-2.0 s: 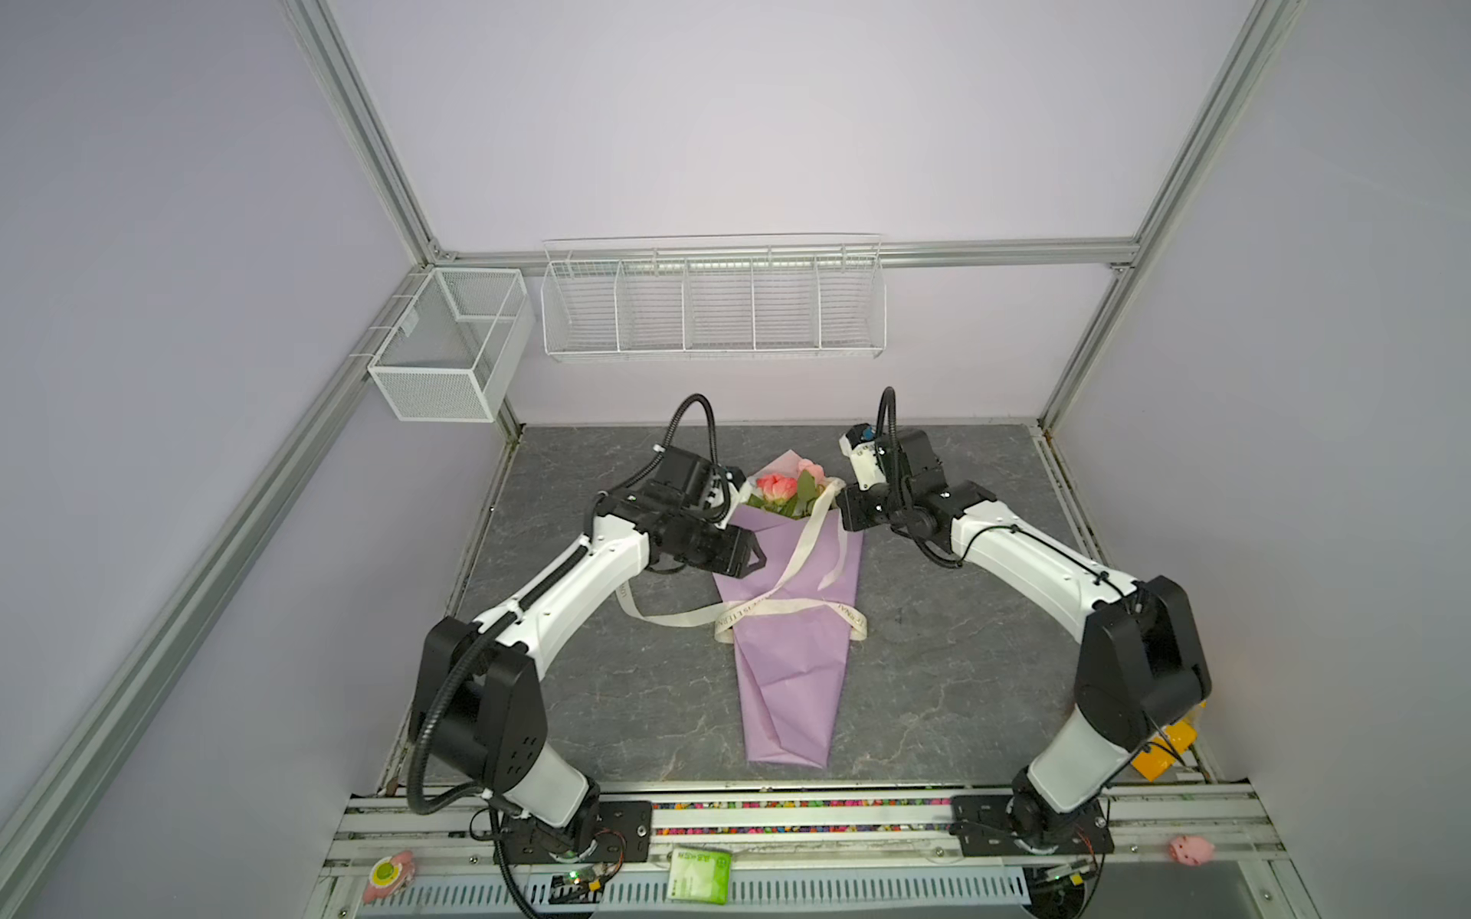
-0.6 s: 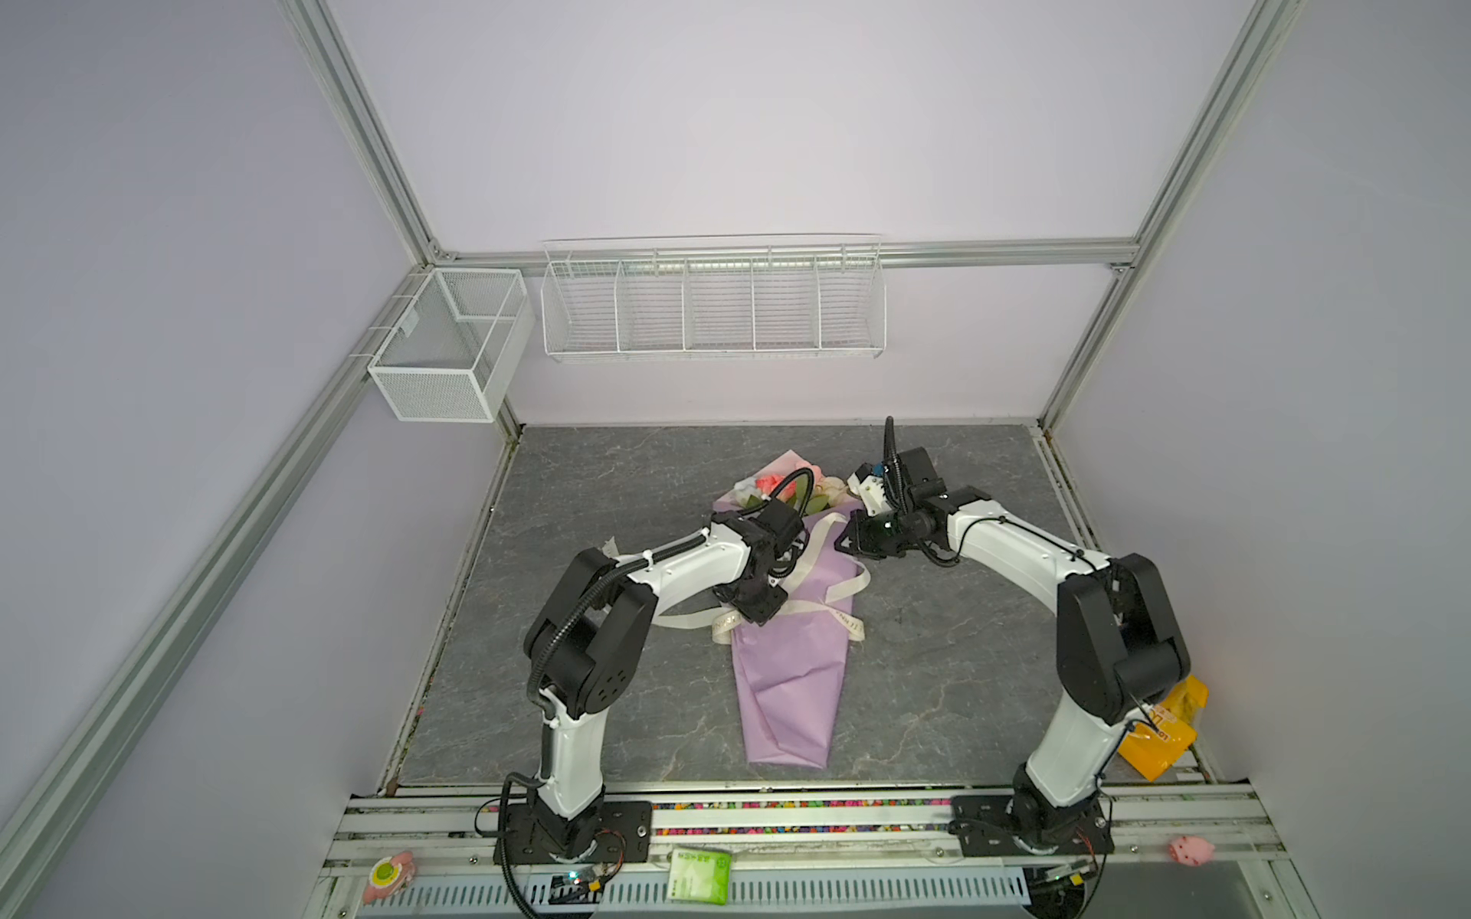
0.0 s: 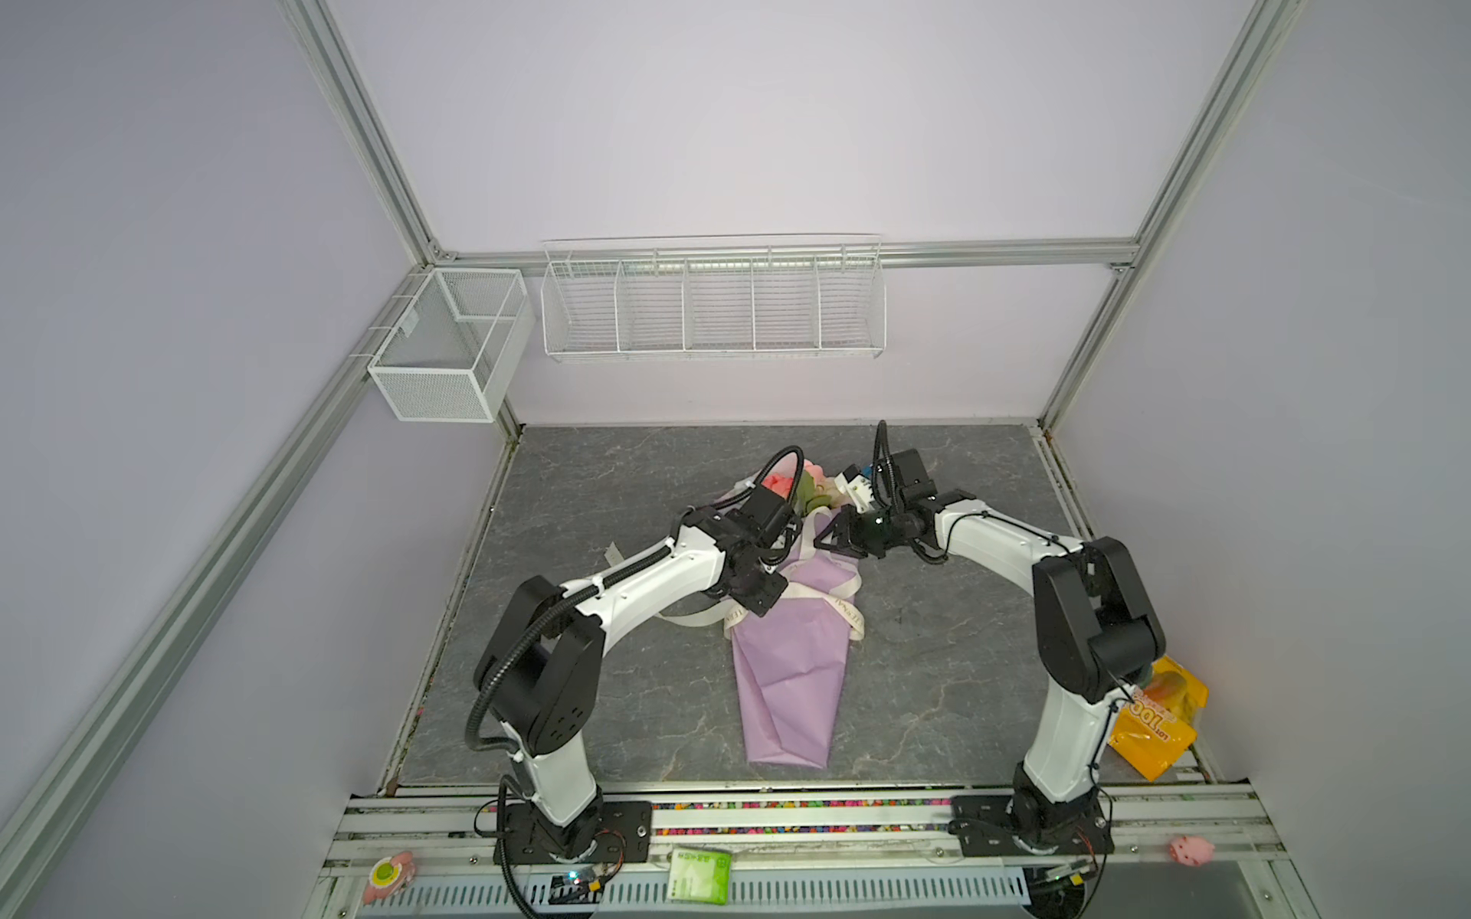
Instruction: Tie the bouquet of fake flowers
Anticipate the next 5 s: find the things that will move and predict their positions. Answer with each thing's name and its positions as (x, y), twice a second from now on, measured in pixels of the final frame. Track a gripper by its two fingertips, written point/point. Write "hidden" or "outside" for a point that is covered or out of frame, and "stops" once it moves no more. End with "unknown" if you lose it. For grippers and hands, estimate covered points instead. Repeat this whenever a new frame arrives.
left gripper: (768, 611)/(758, 616) (770, 609)/(761, 613) (775, 602)/(765, 609) (781, 597)/(772, 604) (786, 593)/(777, 597) (784, 590)/(775, 595) (784, 588)/(775, 593) (786, 590)/(777, 595) (788, 589)/(779, 594) (797, 580)/(788, 587) (795, 574)/(786, 581)
right gripper: (816, 538)/(818, 547) (795, 549)/(800, 558) (804, 577)/(809, 586) (814, 593)/(818, 604) (800, 577)/(807, 590) (793, 579)/(800, 590) (791, 584)/(800, 593) (799, 586)/(809, 598) (812, 585)/(821, 597) (830, 571)/(839, 584) (809, 565)/(816, 577)

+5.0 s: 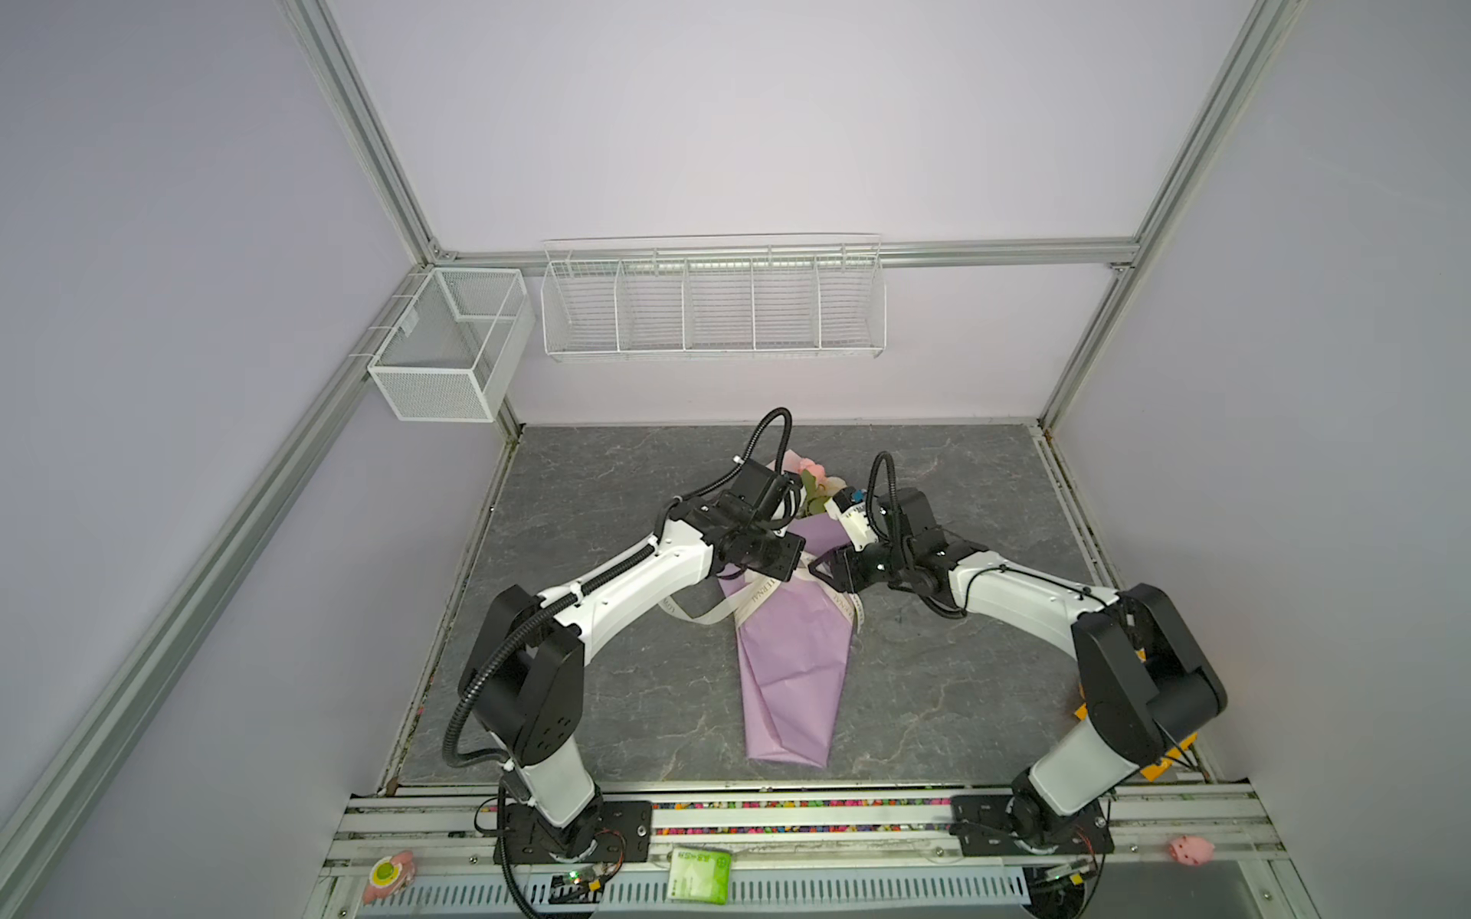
cream ribbon: (756, 593) (752, 593) (747, 597) (745, 600) (745, 601) (749, 608) (765, 615) (772, 618) stops
left gripper: (795, 574)/(786, 581) (795, 574)/(786, 581) (795, 577)/(786, 584) (793, 577)/(784, 584) (791, 578)/(782, 585) (781, 585)/(772, 591) (744, 603)/(736, 610) (693, 620)/(686, 629) (677, 630)/(669, 639) (659, 645)/(647, 652) (644, 651)/(633, 658)
right gripper: (809, 565)/(816, 577) (798, 586)/(804, 597) (779, 586)/(786, 597) (779, 582)/(784, 593) (780, 590)/(787, 602) (785, 625)/(794, 638) (809, 639)/(818, 657) (817, 636)/(827, 656) stops

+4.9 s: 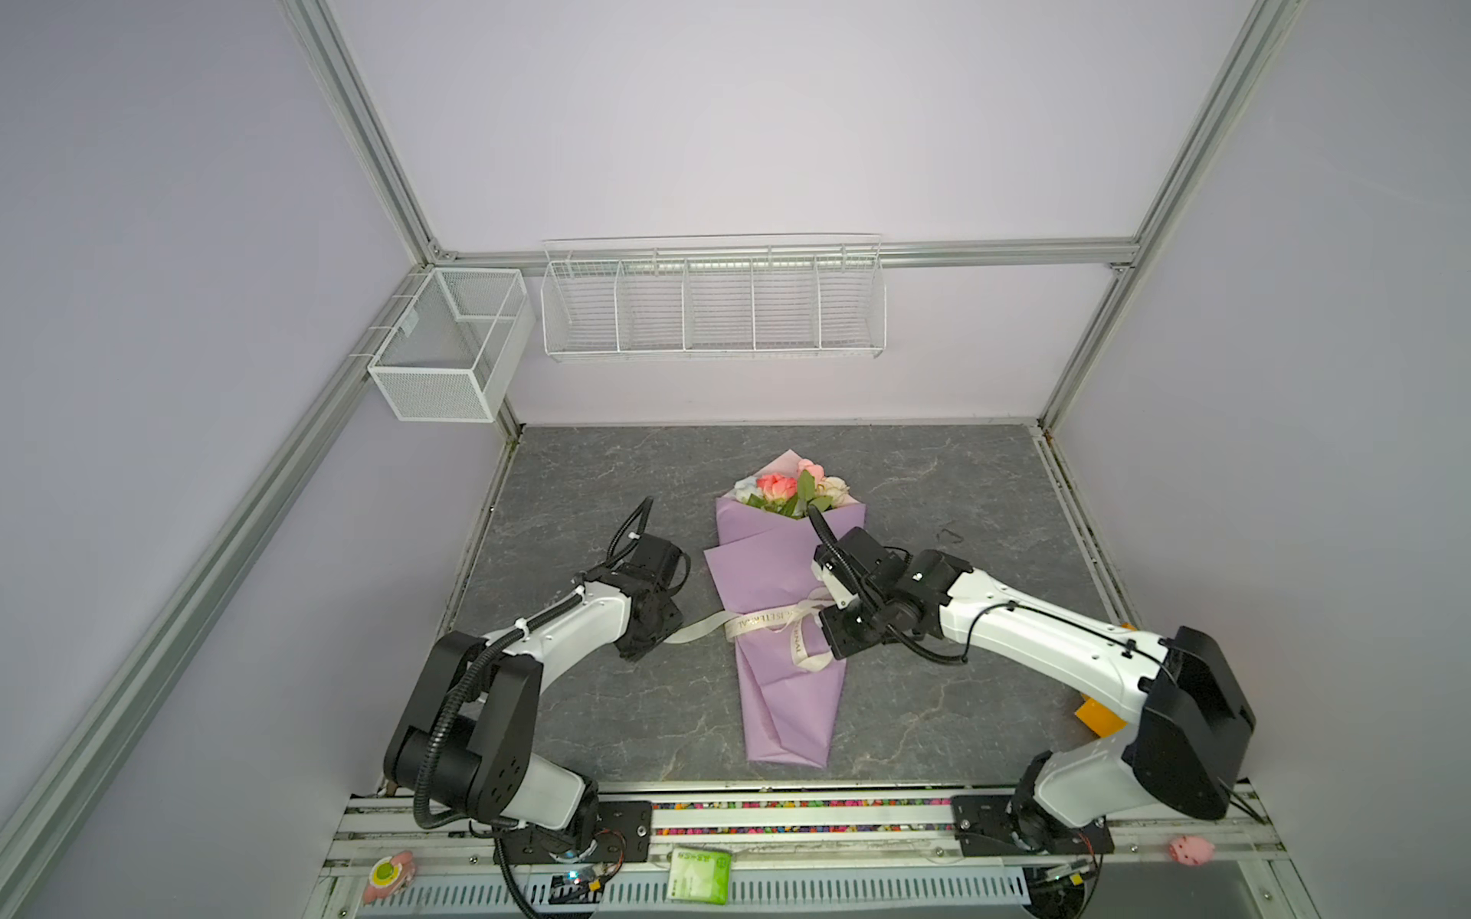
cream ribbon: (775, 623) (786, 626) (804, 630) (801, 630) (798, 633) (801, 633) (800, 617) stops
left gripper: (646, 650)/(634, 657) (644, 647)/(633, 654) (664, 620)/(654, 631) (673, 611)/(660, 630) (674, 610)/(660, 629) (673, 607)/(661, 626) (660, 611)/(653, 620) (634, 609)/(627, 619) (598, 609)/(590, 621) (572, 613)/(563, 626) (559, 623)/(550, 635)
right gripper: (823, 634)/(832, 655) (847, 632)/(859, 651) (858, 619)/(873, 634) (847, 642)/(861, 663) (832, 650)/(845, 666) (844, 639)/(852, 648) (900, 566)/(904, 575) (983, 567)/(986, 576) (1005, 564)/(1007, 575) (1030, 559)/(1033, 570) (1058, 548)/(1064, 560)

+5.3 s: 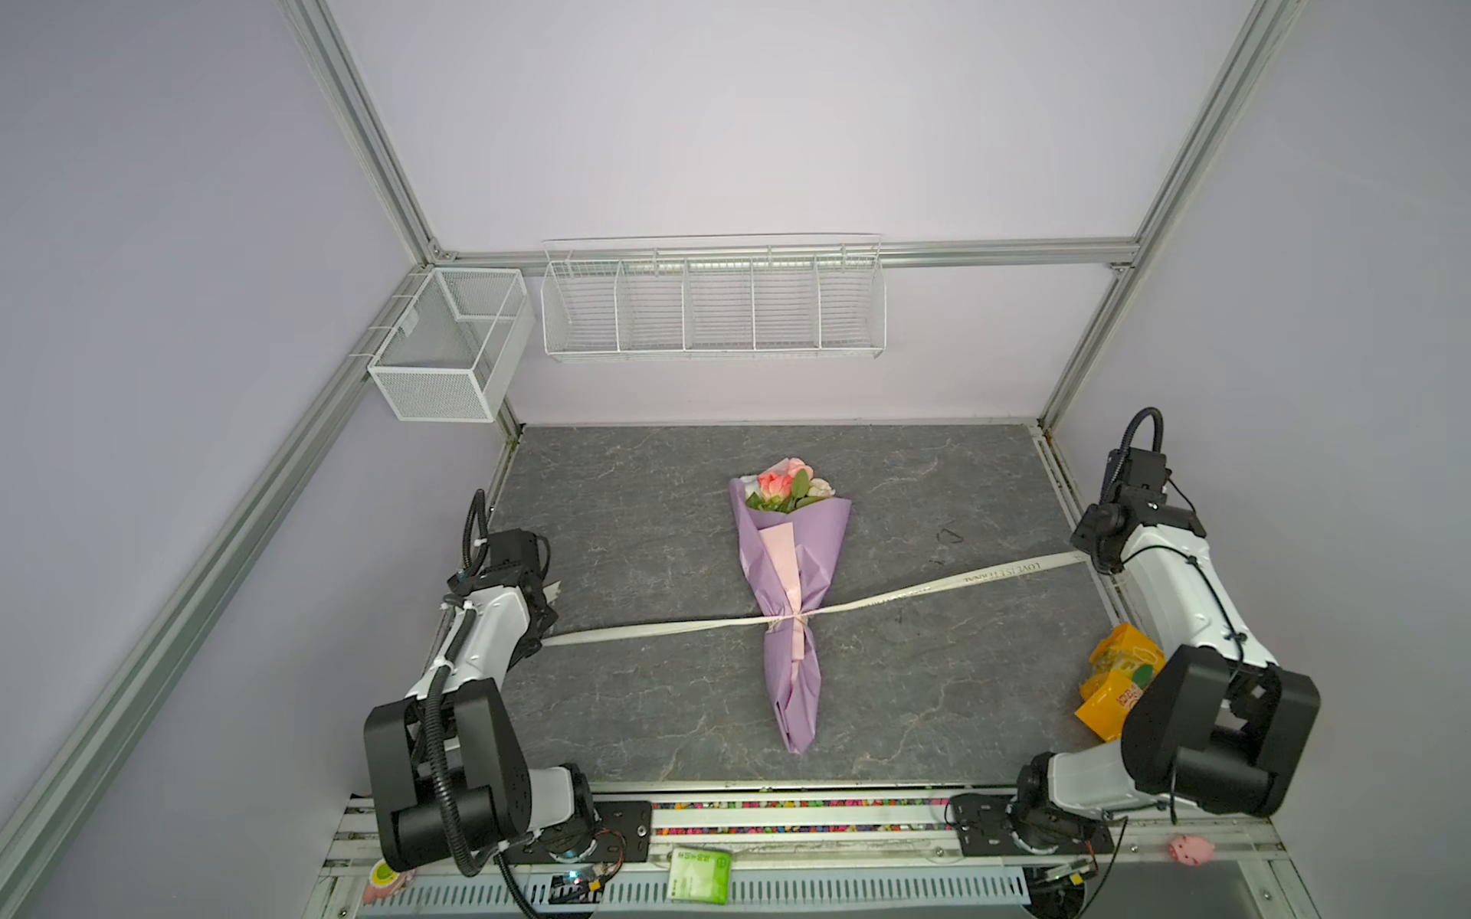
left gripper: (552, 630)/(543, 641) (588, 595)/(583, 609) (678, 596)/(673, 612) (728, 603)/(721, 618) (730, 604)/(723, 617) (732, 606)/(725, 616) (725, 608)/(718, 617) (718, 602)/(711, 613) (712, 595)/(702, 605) (699, 595)/(682, 595) (698, 604)/(681, 603)
right gripper: (1076, 542)/(1083, 554) (1023, 540)/(1033, 555) (937, 574)/(955, 596) (884, 596)/(904, 620) (863, 603)/(879, 623) (843, 609)/(854, 626) (845, 603)/(853, 616) (857, 594)/(864, 605) (862, 588)/(869, 600) (862, 580)/(869, 594) (871, 576)/(879, 593)

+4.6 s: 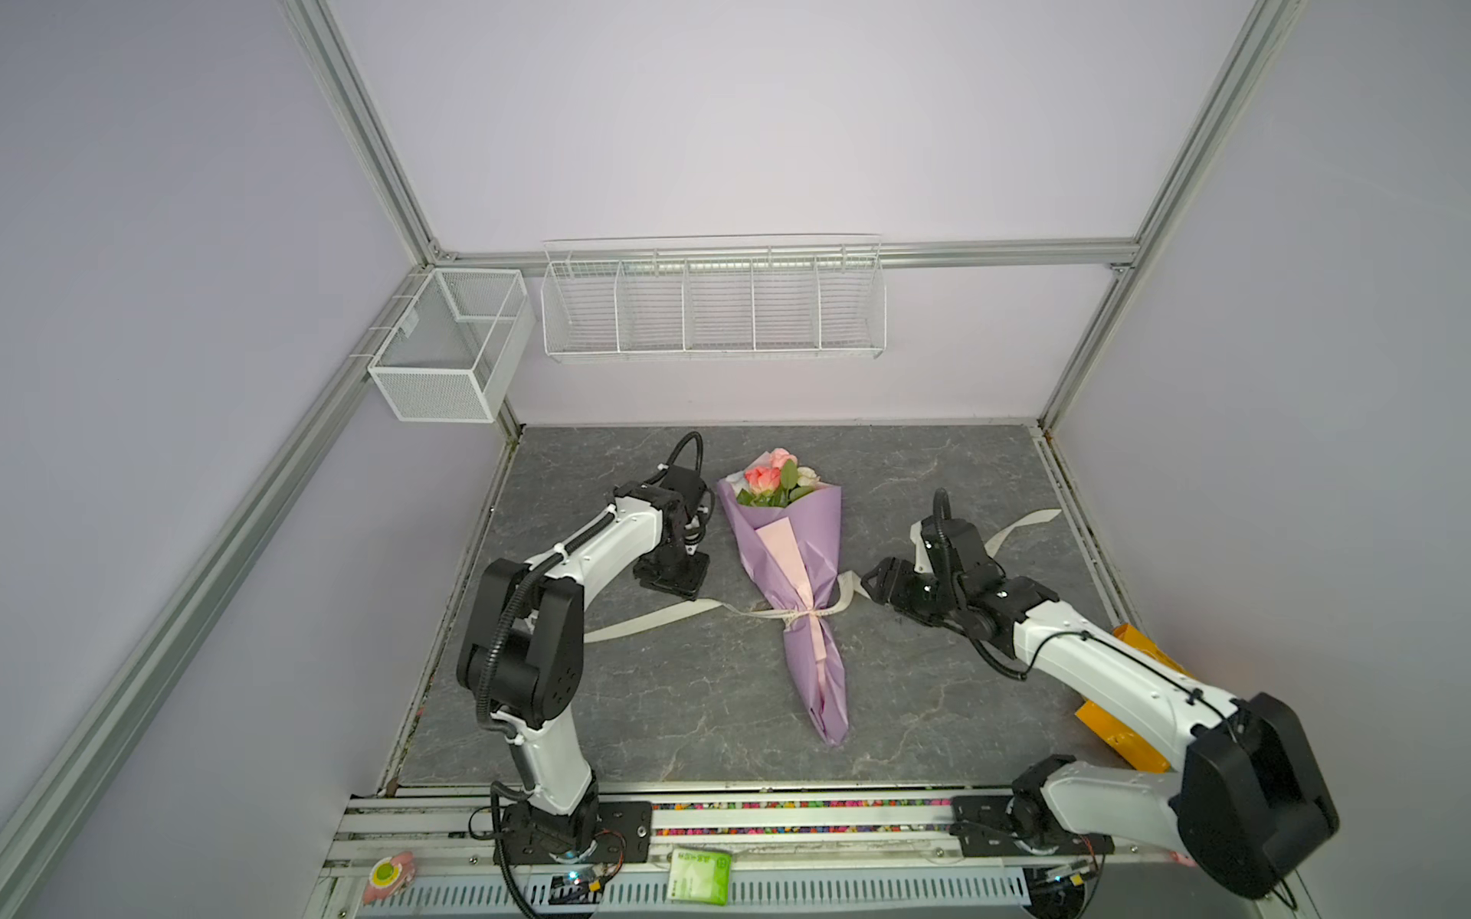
left gripper: (696, 595)/(678, 593) (698, 606)/(681, 605) (696, 606)/(684, 607) (713, 581)/(705, 588) (740, 570)/(733, 586) (756, 581)/(752, 597) (756, 581)/(752, 597) (761, 585)/(755, 601) (766, 589)/(758, 604) (773, 593)/(763, 606) (786, 592)/(777, 605)
right gripper: (862, 579)/(869, 593) (873, 576)/(881, 593) (877, 574)/(887, 593) (850, 566)/(864, 585) (791, 570)/(811, 590) (761, 567)/(779, 593) (756, 565)/(775, 590) (758, 565)/(776, 590) (759, 565)/(778, 589) (778, 566)/(796, 588) (863, 572)/(880, 589)

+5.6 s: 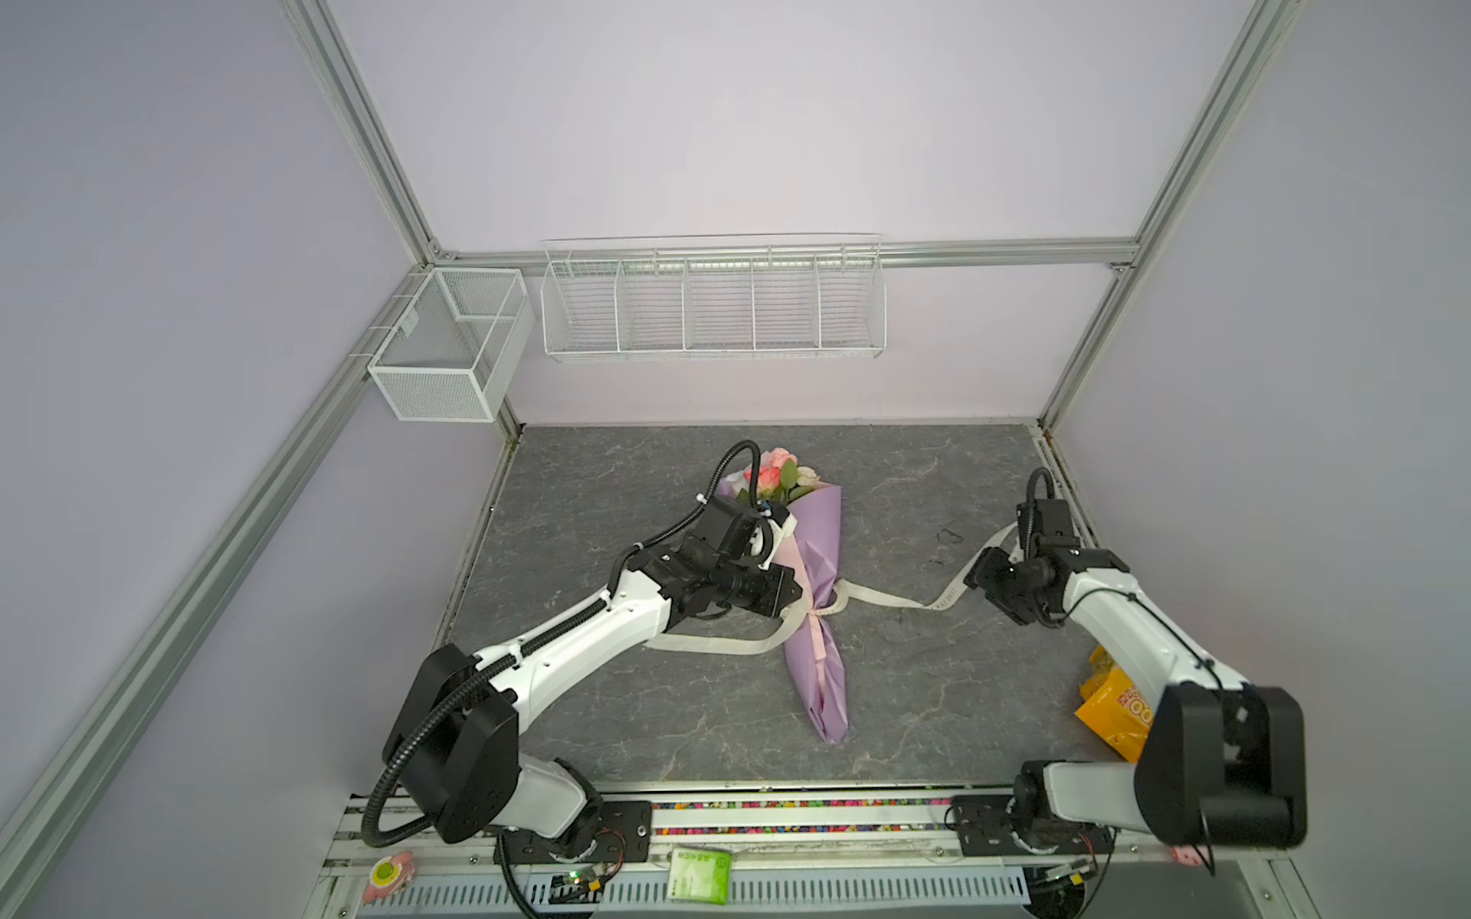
cream ribbon: (816, 611) (813, 611) (811, 611) (806, 607) (781, 601) (760, 625) (749, 637) (744, 638) (742, 639) (742, 639) (756, 630)
left gripper: (802, 590)/(793, 604) (801, 589)/(792, 603) (799, 588)/(789, 602) (793, 593)/(784, 607) (785, 604)/(777, 620) (791, 599)/(782, 614) (795, 597)/(786, 611) (795, 597)/(786, 611) (798, 595)/(788, 609) (798, 595)/(788, 609) (756, 611)/(747, 627)
right gripper: (965, 579)/(981, 590) (955, 582)/(970, 590) (948, 585)/(961, 592) (905, 531)/(912, 540) (748, 501)/(756, 511) (793, 555)/(802, 568) (797, 594)/(806, 603) stops

